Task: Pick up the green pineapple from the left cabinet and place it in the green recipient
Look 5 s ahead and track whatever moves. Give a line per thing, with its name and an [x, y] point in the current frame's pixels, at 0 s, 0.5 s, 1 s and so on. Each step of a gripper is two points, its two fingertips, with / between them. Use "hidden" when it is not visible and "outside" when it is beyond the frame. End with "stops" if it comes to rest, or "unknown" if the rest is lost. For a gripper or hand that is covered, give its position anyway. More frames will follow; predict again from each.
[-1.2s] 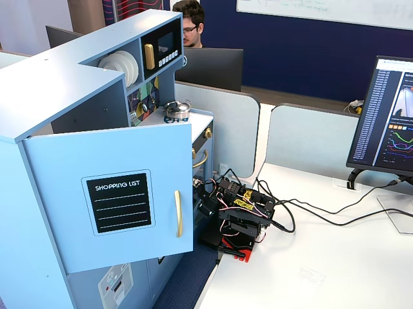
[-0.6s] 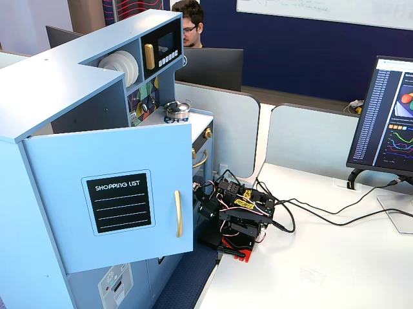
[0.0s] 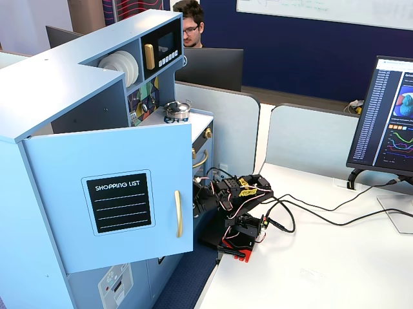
black robot gripper: [161, 221]/[165, 210] [149, 216]/[153, 203] [137, 211]/[142, 197] [126, 209]/[130, 196] [121, 207]/[124, 198] [136, 200]/[139, 193] [156, 187]/[158, 180] [164, 151]/[167, 145] [138, 122]/[142, 117] [130, 124]/[134, 114] [152, 141]/[156, 132]

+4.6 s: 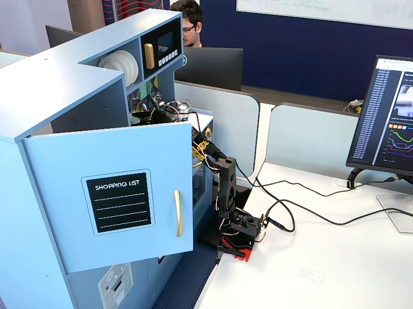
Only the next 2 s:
black robot gripper: [130, 126]/[133, 114] [158, 145]/[161, 137] [173, 199]/[174, 196] [176, 222]/[176, 220] [177, 222]/[177, 220]

